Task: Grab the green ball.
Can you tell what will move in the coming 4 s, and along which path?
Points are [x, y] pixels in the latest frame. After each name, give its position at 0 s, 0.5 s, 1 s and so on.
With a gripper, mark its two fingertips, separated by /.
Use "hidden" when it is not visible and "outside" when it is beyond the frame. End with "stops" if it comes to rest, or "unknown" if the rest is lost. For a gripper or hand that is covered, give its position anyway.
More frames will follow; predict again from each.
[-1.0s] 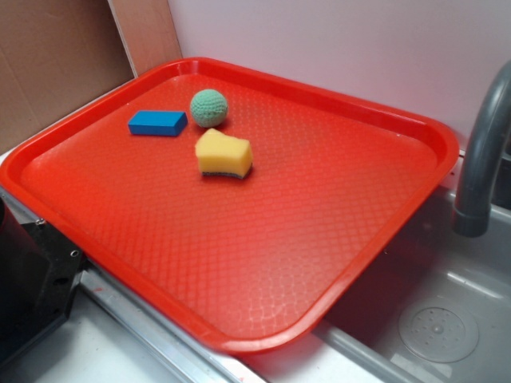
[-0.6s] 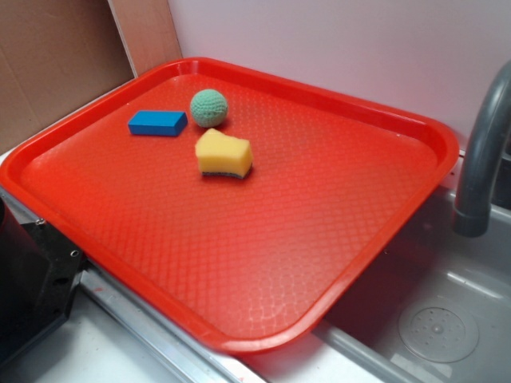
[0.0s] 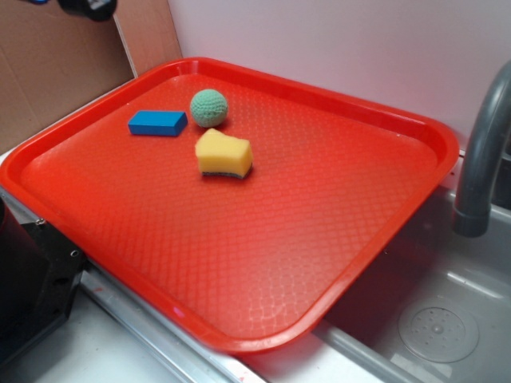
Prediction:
green crocheted ball: [208, 108] [208, 108] [208, 108] [208, 108] [212, 108] [213, 107] [209, 107] [163, 50] [115, 21]
robot's right gripper: [49, 2]/[99, 13] [69, 23]/[128, 31] [100, 56]/[157, 64] [138, 83]/[190, 95] [175, 95]/[223, 109] [196, 107]/[233, 118] [195, 104]/[219, 111] [162, 51]/[184, 56] [80, 20]/[105, 24]

